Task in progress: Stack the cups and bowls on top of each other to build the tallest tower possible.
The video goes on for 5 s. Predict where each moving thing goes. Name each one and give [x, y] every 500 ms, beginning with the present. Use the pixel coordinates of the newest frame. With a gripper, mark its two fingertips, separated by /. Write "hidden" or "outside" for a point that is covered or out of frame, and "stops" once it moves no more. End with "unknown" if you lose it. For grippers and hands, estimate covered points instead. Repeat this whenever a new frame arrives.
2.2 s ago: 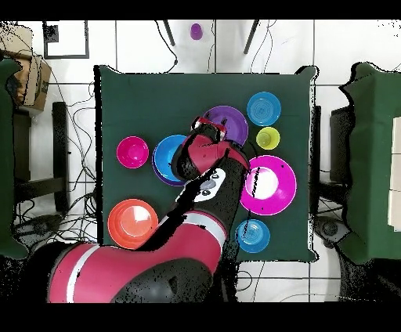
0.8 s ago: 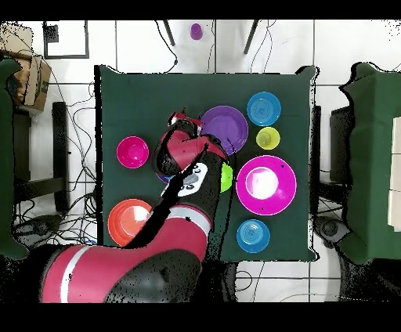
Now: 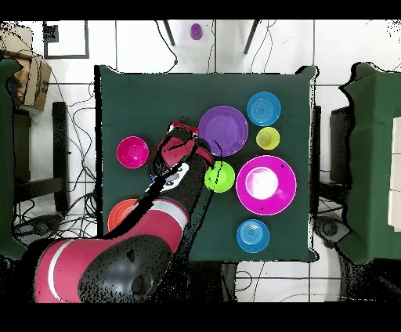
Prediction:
purple bowl: [223, 130] [224, 131] [227, 132] [228, 132] [228, 132] [228, 132] [228, 132] [228, 132] [228, 132] [229, 132] [232, 132]
blue bowl: [174, 162] [174, 162] hidden hidden hidden hidden hidden hidden [173, 170] [172, 174] [174, 175]
gripper: [187, 116]/[198, 119] [188, 116]/[198, 120] [190, 118]/[201, 122] [189, 113]/[200, 117] [184, 115]/[195, 119] [186, 119]/[197, 123] [189, 117]/[201, 122] [195, 117]/[206, 122] [205, 127]/[215, 131] [210, 130]/[220, 134] [215, 130]/[216, 130]

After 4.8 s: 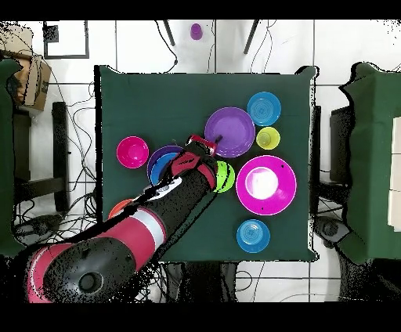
purple bowl: [230, 132] [235, 133] [237, 133] [240, 146] [246, 157] [257, 151] [245, 136] [207, 126] [180, 125] [170, 127] [157, 130]
green cup: [219, 177] [219, 177] [218, 177] hidden hidden hidden hidden hidden hidden [212, 184] [212, 184]
yellow cup: [268, 138] [271, 138] [274, 138] [277, 136] [281, 131] [286, 125] stops
large magenta bowl: [266, 185] [266, 185] [266, 185] [268, 188] [271, 192] [272, 198] stops
gripper: [211, 130]/[219, 133] [217, 128]/[217, 129] [219, 127]/[220, 127] [219, 129]/[220, 129] [233, 139]/[233, 139] [242, 134]/[242, 134] [230, 121]/[230, 121] [184, 114]/[184, 114] [150, 119]/[150, 119] [145, 120]/[145, 120] [132, 123]/[132, 123]

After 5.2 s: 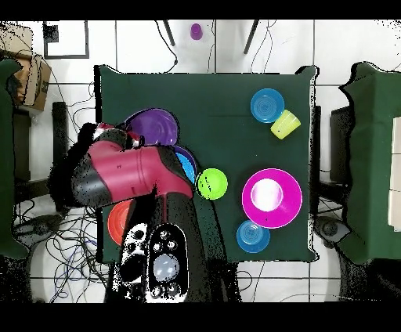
purple bowl: [153, 131] [139, 136] [144, 139] [154, 137] [154, 135] [146, 138] [148, 144] [156, 146] [161, 148] [157, 151] [150, 152]
gripper: [124, 124]/[124, 124] [112, 127]/[112, 127] [118, 128]/[118, 128] [131, 126]/[131, 126] [132, 120]/[132, 120] [118, 123]/[118, 123] [123, 132]/[123, 132] [137, 132]/[137, 132] [141, 133]/[141, 133] [137, 136]/[137, 136] [130, 137]/[130, 137]

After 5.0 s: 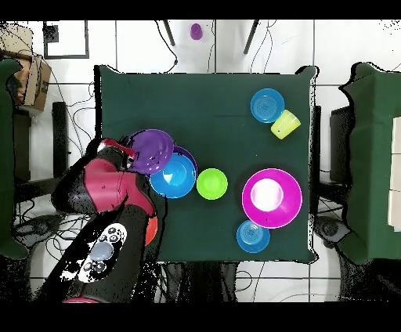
purple bowl: [150, 152] [151, 151] [152, 147] [137, 149] [132, 150] stops
blue bowl: [172, 175] [172, 175] [170, 175] [166, 162] [170, 160] [181, 162] stops
dark purple bowl: [172, 170] [172, 170] [172, 170] [172, 167] [174, 161] [179, 161] stops
gripper: [130, 137]/[130, 137] [131, 136]/[131, 136] [130, 138]/[130, 138] [115, 142]/[115, 142] [112, 142]/[112, 143] [111, 142]/[122, 148] [116, 144]/[127, 150] [116, 143]/[127, 149] [111, 140]/[122, 146] [98, 135]/[110, 142] [96, 130]/[109, 138]

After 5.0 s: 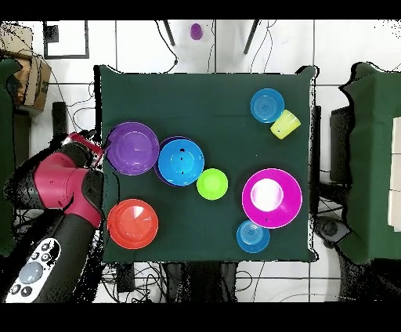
gripper: [96, 131]/[108, 138] [92, 127]/[105, 135] [97, 111]/[112, 121] [146, 98]/[160, 112] [172, 105]/[186, 118] [178, 93]/[193, 104] [172, 79]/[189, 86] [166, 65]/[183, 69] [161, 56]/[180, 59] [166, 60]/[184, 60] [171, 62]/[189, 62]

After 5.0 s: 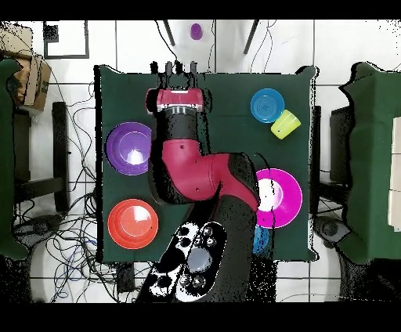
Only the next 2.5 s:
gripper: [170, 62]/[188, 62] [169, 81]/[187, 81] [172, 98]/[188, 97] [167, 111]/[183, 111] [162, 118]/[177, 117] [161, 121]/[176, 121]

